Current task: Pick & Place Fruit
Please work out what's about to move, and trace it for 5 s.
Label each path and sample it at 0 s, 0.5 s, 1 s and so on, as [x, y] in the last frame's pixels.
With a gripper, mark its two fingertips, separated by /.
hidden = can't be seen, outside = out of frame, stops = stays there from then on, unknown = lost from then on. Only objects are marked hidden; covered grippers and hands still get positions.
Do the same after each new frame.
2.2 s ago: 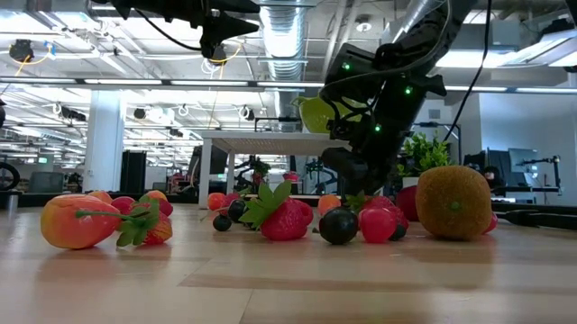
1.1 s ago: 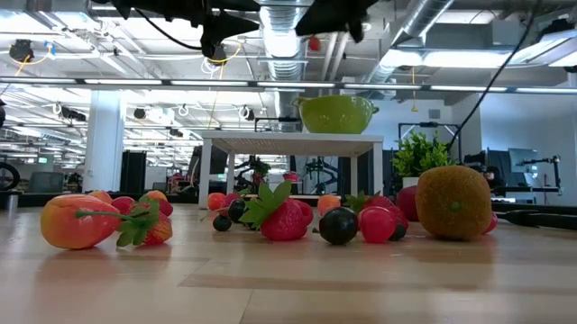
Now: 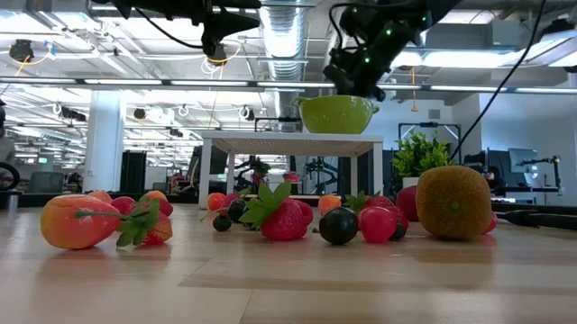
robot's left gripper: [260, 24]/[261, 8] [260, 22]/[261, 6] [261, 21]/[261, 5] [261, 20]/[262, 4] [261, 19]/[262, 3] [261, 19]/[262, 2] [262, 15]/outside stops
robot's right gripper: [333, 119]/[333, 119] [329, 118]/[332, 118] [314, 26]/[318, 30] outside [361, 23]/[360, 31] [367, 129]/[364, 128] [362, 181]/[354, 177] [354, 201]/[347, 197] [358, 218]/[356, 216] [353, 207]/[353, 207] [344, 127]/[344, 127]

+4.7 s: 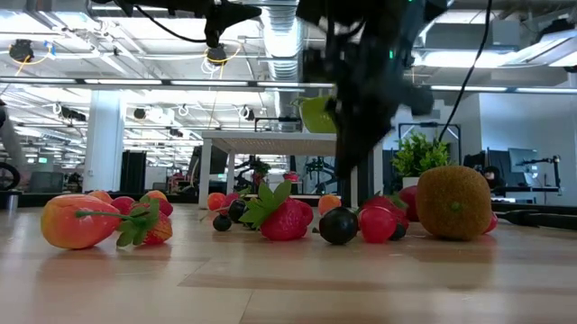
red strawberry: [381, 209] [381, 209] [381, 209] [381, 209] [381, 209] [381, 209] [389, 206] [374, 169] [336, 86] [322, 56] hidden
robot's right gripper: [337, 173]/[337, 173] [387, 137]/[386, 137] [400, 153]/[383, 148] [390, 177]/[364, 166] [392, 193]/[366, 181] [389, 202]/[368, 192] [379, 217]/[378, 217] [356, 170]/[356, 170] [314, 60]/[314, 60] [313, 41]/[313, 41] [331, 94]/[331, 94]

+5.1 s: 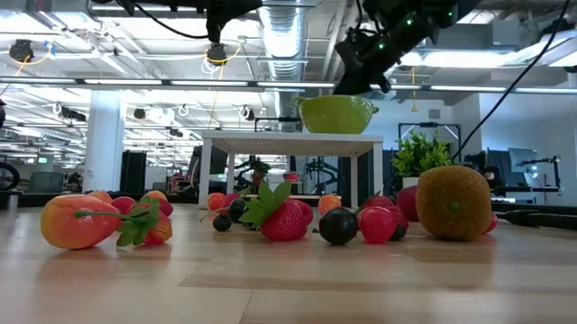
robot's right gripper: [334, 98]/[334, 98] [342, 107]/[342, 107] [339, 105]/[342, 106] [317, 30]/[319, 35] [351, 17]/[351, 22] [421, 33]/[421, 36] [461, 101]/[458, 102] [465, 149]/[451, 149] [485, 221]/[457, 208] [480, 231]/[459, 220] [456, 226]/[443, 218]

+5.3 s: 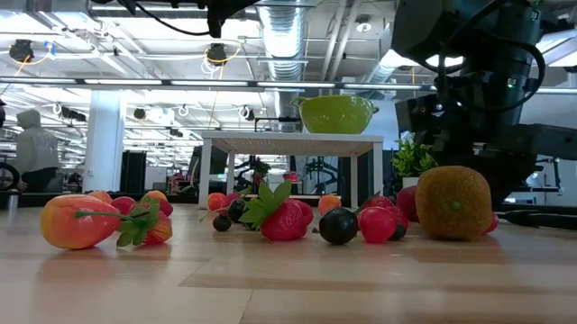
small red berry: hidden hidden hidden hidden [331, 102] [322, 86] hidden hidden hidden hidden hidden
robot's right gripper: [469, 227]/[454, 219] [473, 227]/[459, 220] [479, 226]/[466, 220] [420, 181]/[412, 178] [316, 99]/[314, 97] [315, 79]/[317, 78] [332, 97]/[333, 97] [328, 79]/[328, 80] [347, 47]/[345, 51] [401, 28]/[398, 35] [473, 106]/[466, 109]

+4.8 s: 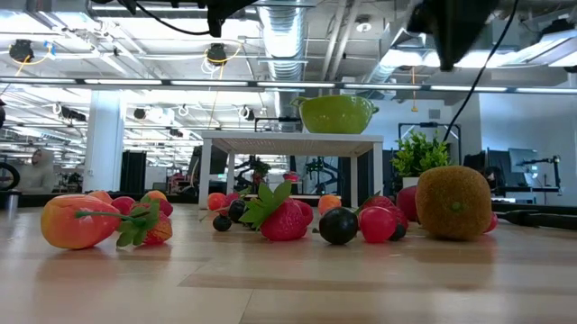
pinkish-red berry: [485, 221] [485, 221] [485, 221] [485, 221] hidden hidden hidden [386, 100] [338, 73] hidden hidden
brown kiwi: [453, 202] [453, 202] [451, 202] [449, 202] [447, 202] [446, 202] [440, 202] [429, 204] [425, 207] stops
black grape: [338, 226] [338, 226] [338, 226] [338, 226] [338, 226] [338, 226] [332, 226] [326, 225] [335, 226] stops
red cherry: [377, 225] [377, 225] [377, 225] [377, 225] [377, 225] [377, 225] [372, 225] [364, 224] stops
robot's right gripper: [449, 71]/[444, 76] [486, 147]/[476, 148] [480, 190]/[461, 189] [477, 222]/[460, 219] [480, 235]/[464, 230] [476, 235]/[469, 232] [466, 208]/[459, 208] [367, 85]/[365, 92] [324, 73]/[326, 77] [341, 101]/[345, 103] [339, 99]/[344, 102]

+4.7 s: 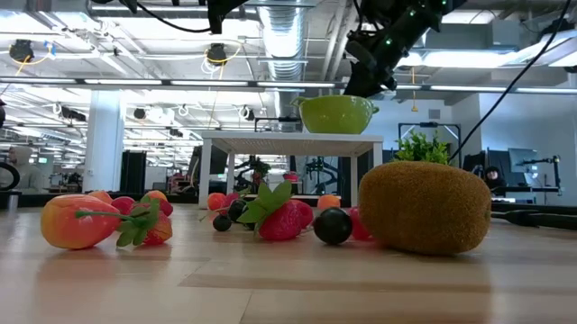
robot's right gripper: [343, 102]/[347, 104] [337, 98]/[344, 101] [324, 64]/[332, 72] [340, 31]/[343, 44] outside [410, 35]/[405, 49] [422, 95]/[416, 106] [417, 141]/[412, 148] [446, 225]/[430, 217] [422, 224]/[411, 218] [424, 226]/[416, 220]

